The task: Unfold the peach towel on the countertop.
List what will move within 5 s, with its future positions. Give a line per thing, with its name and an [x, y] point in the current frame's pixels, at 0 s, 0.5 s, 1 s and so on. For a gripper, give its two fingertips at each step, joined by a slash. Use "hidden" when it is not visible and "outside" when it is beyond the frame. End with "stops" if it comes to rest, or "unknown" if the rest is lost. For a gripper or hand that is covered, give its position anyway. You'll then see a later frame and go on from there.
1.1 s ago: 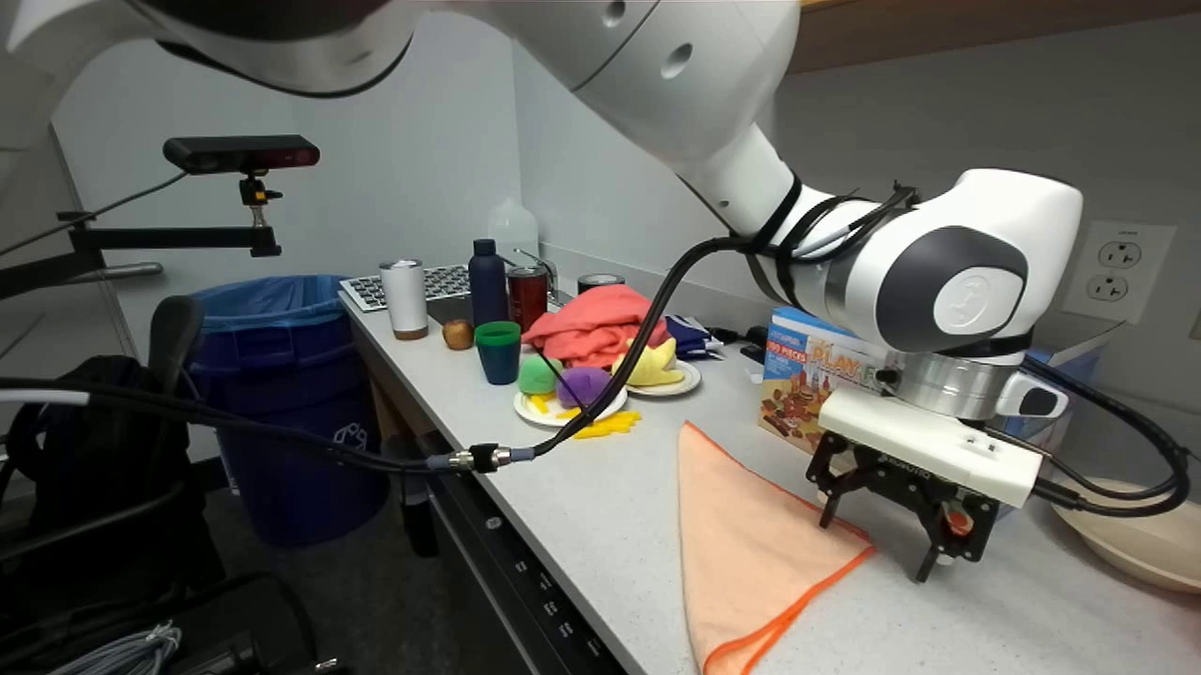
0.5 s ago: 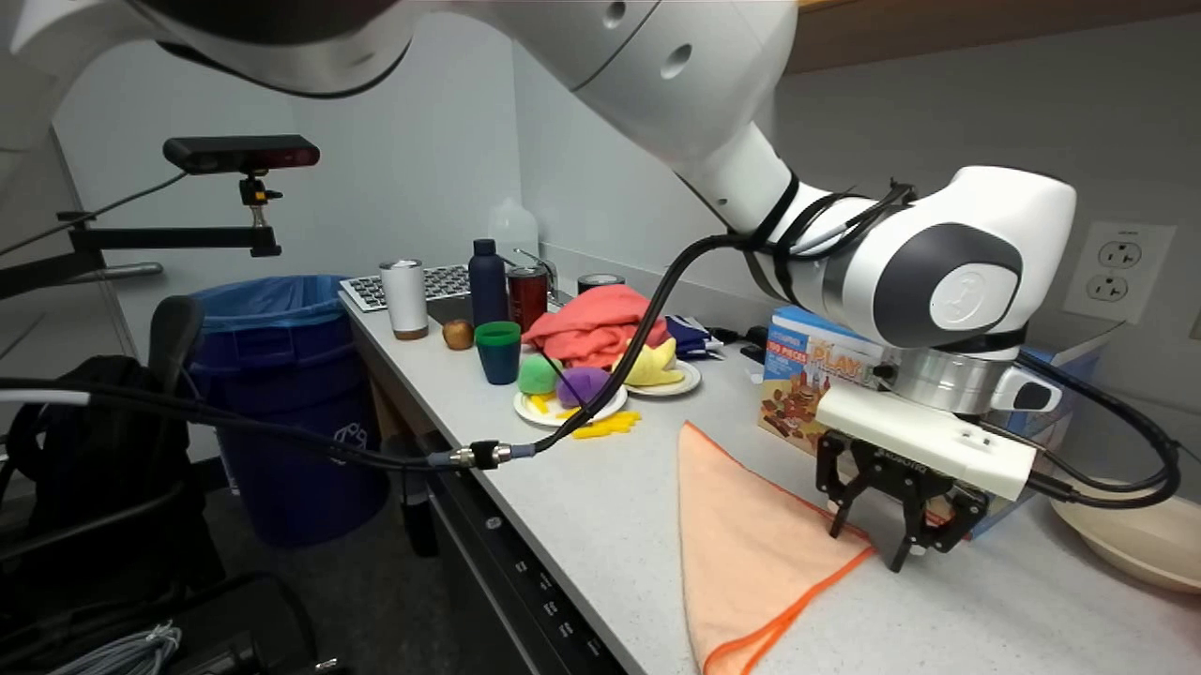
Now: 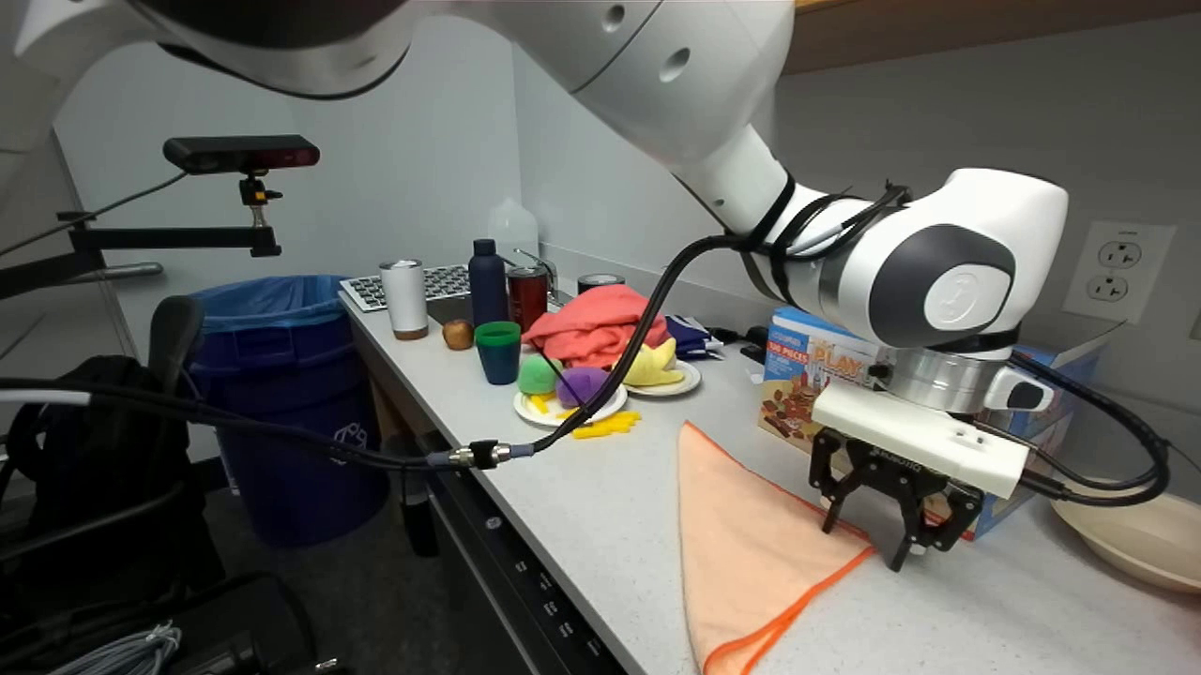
gripper: [896, 567]/[832, 533] [882, 559]/[846, 540] [877, 557]/[850, 543] [900, 566]/[824, 526] [884, 574]/[810, 531] [873, 568]/[801, 526] [859, 550]/[791, 512] [856, 539]/[788, 501] [827, 539]/[793, 519] [807, 531]/[806, 530] [743, 483]/[742, 483]

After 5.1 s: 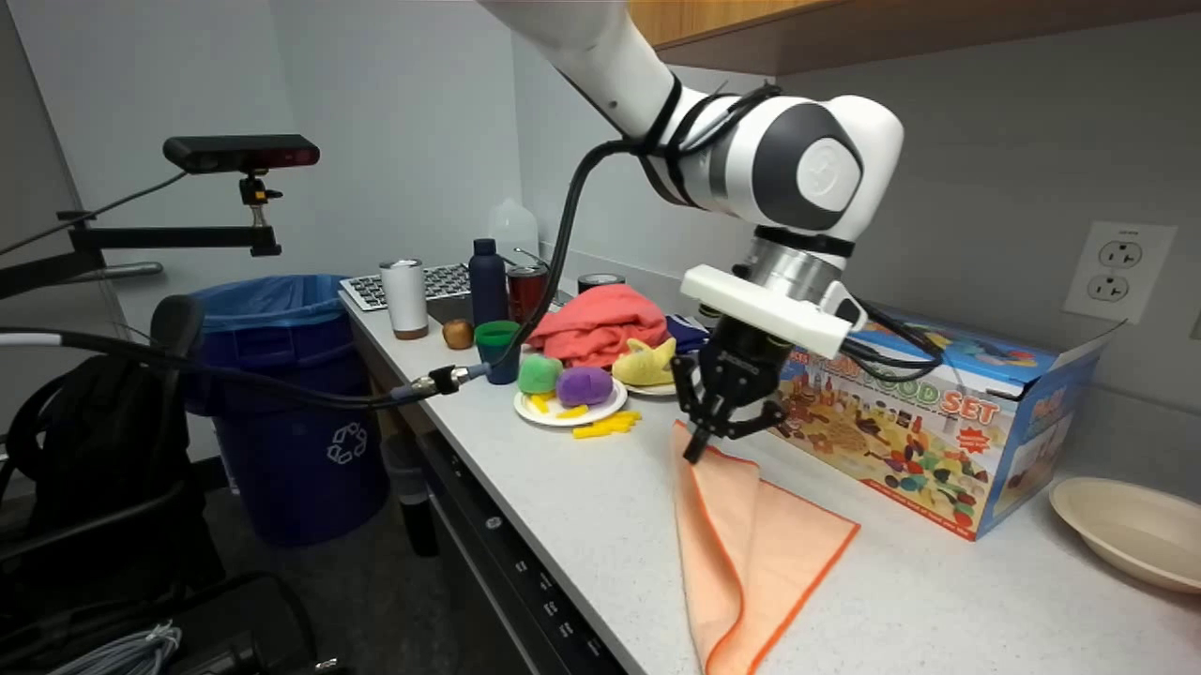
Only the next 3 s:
peach towel with orange trim: [751, 547] [703, 543] [677, 542] stops
gripper: [698, 464]/[697, 464] [569, 450]/[568, 449] [538, 484]/[522, 472] [594, 474]/[537, 440] [667, 437]/[594, 411] [674, 430]/[604, 408] [675, 430]/[605, 408]

